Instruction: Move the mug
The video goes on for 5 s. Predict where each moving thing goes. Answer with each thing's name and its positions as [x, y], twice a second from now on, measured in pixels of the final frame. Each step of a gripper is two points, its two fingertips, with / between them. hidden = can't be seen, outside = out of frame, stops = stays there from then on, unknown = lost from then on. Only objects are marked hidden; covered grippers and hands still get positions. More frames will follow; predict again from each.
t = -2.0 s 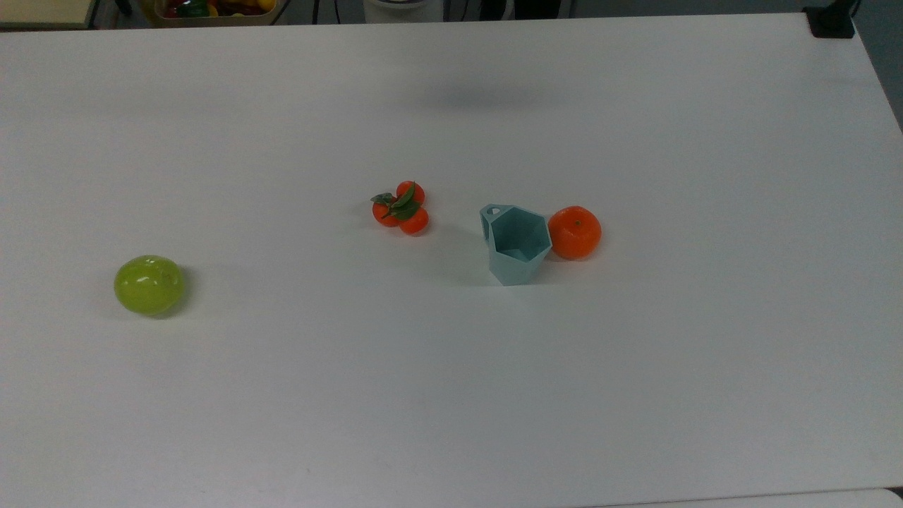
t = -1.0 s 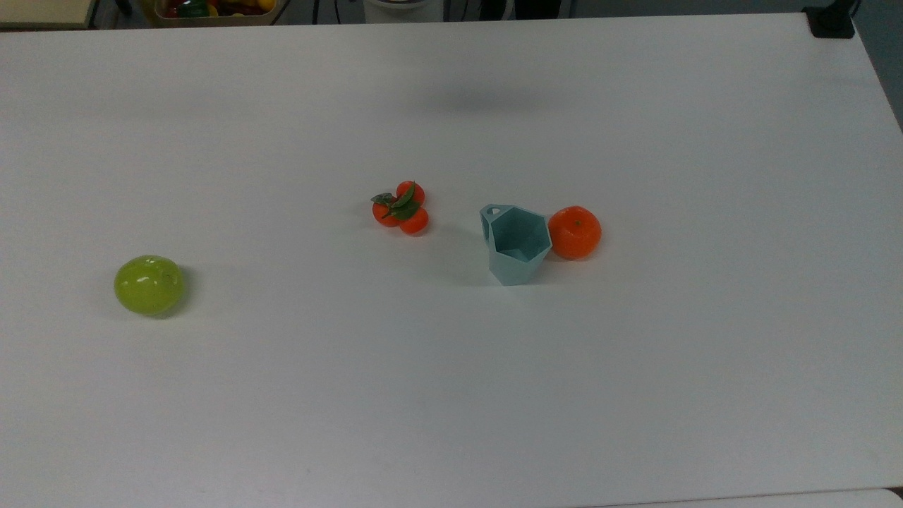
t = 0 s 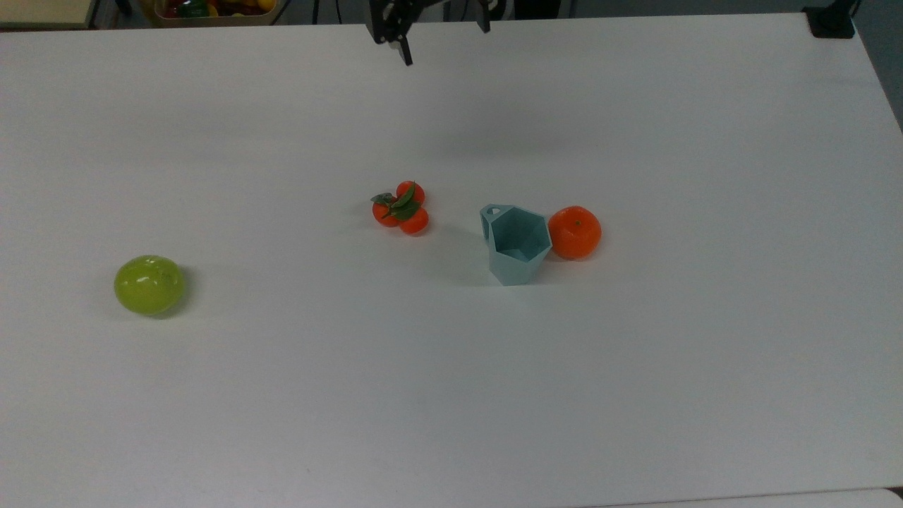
teal hexagonal mug: [515, 244] [515, 244] [515, 244] [515, 244] [515, 244] [515, 244] [516, 248] [517, 250] [514, 221] [490, 146] [432, 66]
gripper: [411, 60]/[482, 31] [455, 134]/[522, 106] [453, 186]/[512, 161] [458, 213]/[514, 189] [471, 228]/[513, 208] [478, 230]/[507, 216] [484, 229]/[498, 223] [485, 229]/[498, 223] [482, 211]/[497, 205] [453, 119]/[471, 114] [404, 36]/[423, 32]

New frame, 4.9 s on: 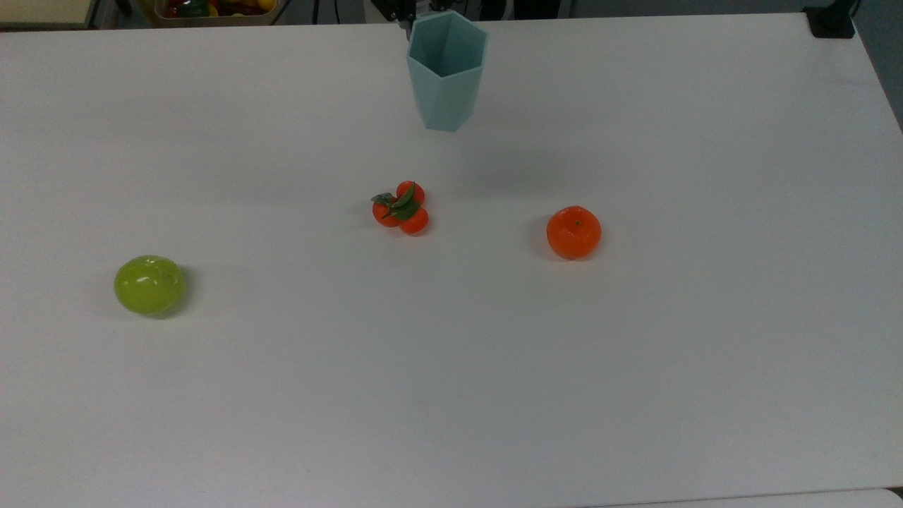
teal hexagonal mug: [447, 69] [360, 51] [354, 64] [352, 87] [346, 104] [343, 119] stops
gripper: [416, 45]/[435, 40] [341, 24]/[359, 20] [337, 35]/[354, 31] [336, 62]/[352, 58] [333, 80]/[348, 77] [333, 93]/[348, 91] [334, 99]/[348, 96] [324, 99]/[356, 94] [311, 83]/[368, 77] [293, 23]/[359, 18] outside

